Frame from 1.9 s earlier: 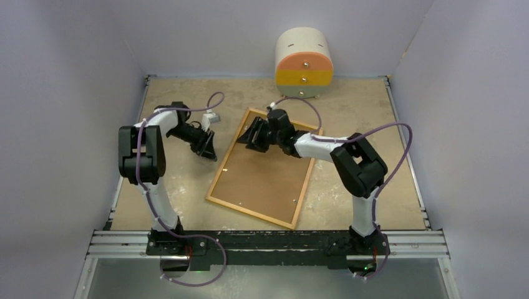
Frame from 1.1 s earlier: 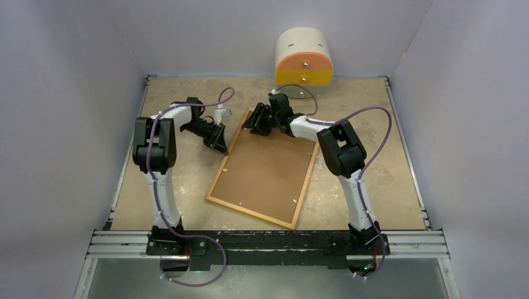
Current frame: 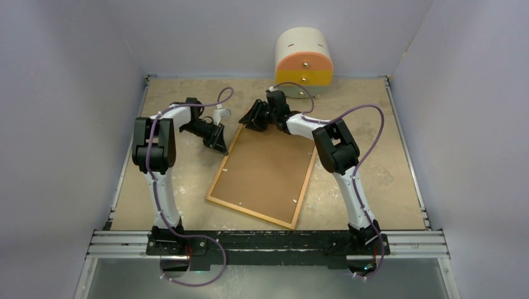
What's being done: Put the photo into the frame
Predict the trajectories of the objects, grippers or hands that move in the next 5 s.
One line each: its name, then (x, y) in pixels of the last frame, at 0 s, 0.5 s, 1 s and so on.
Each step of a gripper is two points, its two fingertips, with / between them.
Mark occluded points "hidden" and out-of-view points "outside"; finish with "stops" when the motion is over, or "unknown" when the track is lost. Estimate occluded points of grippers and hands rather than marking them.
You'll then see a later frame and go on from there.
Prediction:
yellow wooden picture frame: (268, 166) (268, 166) (268, 166) (268, 166) (268, 166) (268, 166) (269, 165) (271, 166) (275, 167) (289, 168) (290, 168)
robot's left gripper: (227, 152)/(228, 153) (227, 152)/(228, 153) (227, 152)/(227, 153) (227, 152)/(227, 153) (227, 152)/(227, 153) (227, 152)/(228, 153) (227, 153)/(228, 153) (215, 153)/(217, 154) (223, 174)/(224, 175) (245, 180)/(246, 182) (185, 135)/(190, 142)
robot's right gripper: (240, 122)/(245, 127) (239, 122)/(245, 127) (266, 116)/(276, 122) (279, 125)/(287, 130) (286, 123)/(293, 127) (287, 121)/(294, 124) (285, 119)/(294, 123) (260, 126)/(276, 130) (257, 140)/(273, 142) (258, 142)/(274, 143) (243, 149)/(259, 149)

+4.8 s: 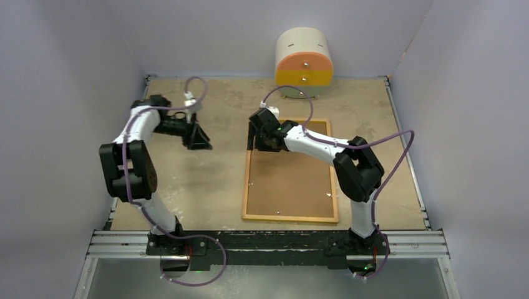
yellow wooden picture frame: (290, 168) (290, 168) (290, 168) (270, 164) (218, 154) (240, 146) (259, 153) (266, 161) (262, 165) stops
robot's left gripper: (211, 140)/(213, 147) (160, 143)/(168, 145) (158, 150)/(172, 152) (164, 149)/(179, 154) (153, 126)/(172, 133) (199, 105)/(215, 120) (215, 120)/(231, 136) (195, 151)/(210, 166) (197, 152)/(212, 167) (199, 150)/(214, 165) (200, 150)/(216, 164)
robot's right gripper: (250, 147)/(266, 148) (238, 157)/(251, 156) (247, 157)/(250, 156) (230, 154)/(231, 154) (196, 119)/(197, 119) (236, 107)/(236, 108) (284, 118)/(291, 131) (287, 145)/(295, 155) (287, 159)/(295, 169) (288, 150)/(303, 162) (298, 153)/(316, 163)

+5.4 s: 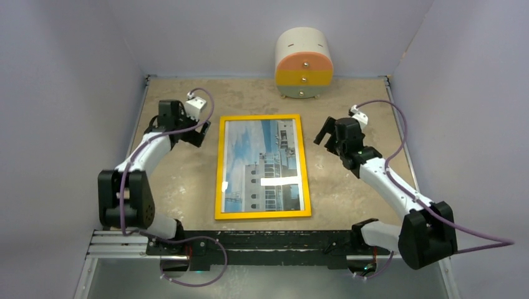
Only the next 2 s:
robot's left gripper: (184, 127)/(204, 138) (187, 143)/(208, 151) (186, 142)/(208, 149) (185, 135)/(208, 142) (185, 135)/(208, 142)
robot's right gripper: (318, 136)/(339, 146) (341, 149)/(363, 156) (344, 142)/(366, 149) (342, 136)/(364, 142) (341, 136)/(363, 141)

